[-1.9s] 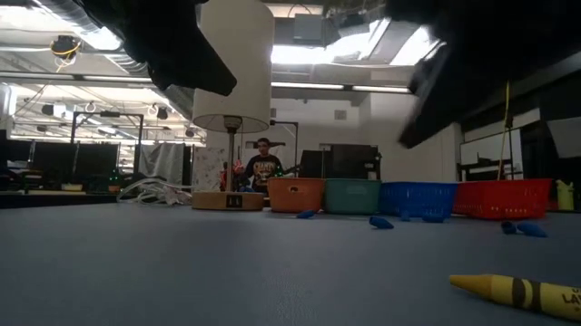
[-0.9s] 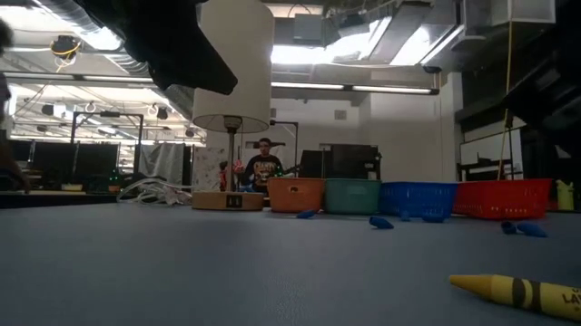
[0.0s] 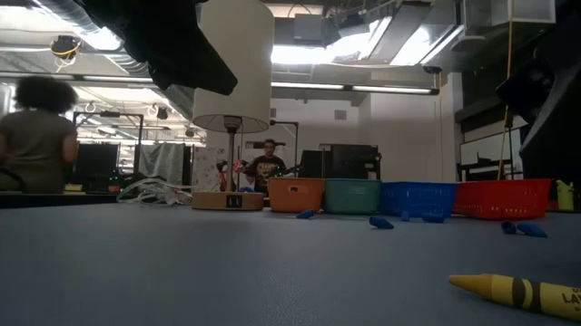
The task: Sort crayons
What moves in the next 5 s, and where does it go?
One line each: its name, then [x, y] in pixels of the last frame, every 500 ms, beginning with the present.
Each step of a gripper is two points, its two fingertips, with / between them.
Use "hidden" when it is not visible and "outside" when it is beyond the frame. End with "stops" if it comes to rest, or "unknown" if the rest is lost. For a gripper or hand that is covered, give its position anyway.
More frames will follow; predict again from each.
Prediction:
robot's right gripper: outside/[537, 158] [555, 181]/[505, 193] [553, 220]/[501, 224] [530, 143]/[491, 176] [488, 128]/[476, 152] [525, 201]/[520, 204] [486, 233]/[468, 249] [576, 278]/[515, 298] outside outside outside

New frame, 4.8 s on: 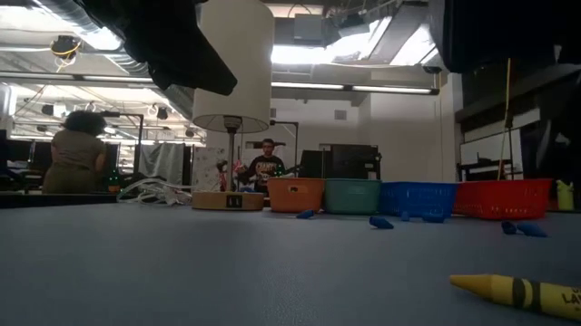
yellow crayon: [528, 294] [528, 294] [527, 294] [526, 294] [525, 294] [522, 294] [511, 130] [477, 104] [438, 122] [414, 139] [412, 147]
robot's right gripper: outside [516, 86]/[505, 121] [548, 243]/[528, 250] [554, 320]/[529, 308] outside/[524, 316] [526, 321]/[523, 319] [471, 135]/[471, 136] [425, 49]/[426, 50] [400, 101]/[401, 100] [395, 141]/[396, 141] [397, 147]/[399, 146]

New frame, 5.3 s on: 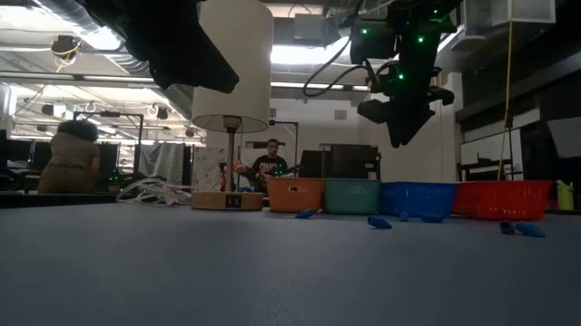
robot's left gripper: [236, 90]/[237, 82] [252, 73]/[254, 63] [275, 10]/[275, 9] outside [199, 46]/[199, 46] [182, 84]/[182, 84] [174, 97]/[174, 97] [162, 137]/[162, 137] [158, 146]/[158, 146] [159, 140]/[159, 140] [157, 111]/[157, 111]
robot's right gripper: [394, 147]/[402, 145] [410, 142]/[415, 141] [421, 86]/[421, 86] [449, 50]/[450, 50] [468, 64]/[467, 64] [471, 74]/[471, 74] [473, 98]/[473, 98] [476, 129]/[475, 129] [476, 129]/[476, 129] [476, 128]/[475, 128] [477, 94]/[477, 95]

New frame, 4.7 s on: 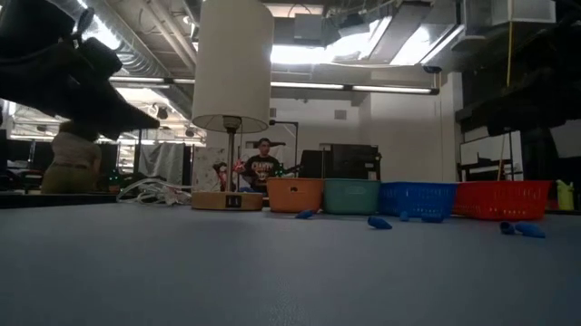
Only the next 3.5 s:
robot's left gripper: [158, 125]/[158, 125] [157, 103]/[157, 103] [154, 79]/[154, 79] [151, 63]/[151, 63] stops
robot's right gripper: [476, 118]/[475, 118] [479, 83]/[479, 83] [482, 71]/[481, 72] [469, 79]/[469, 80] [463, 83]/[463, 84] stops

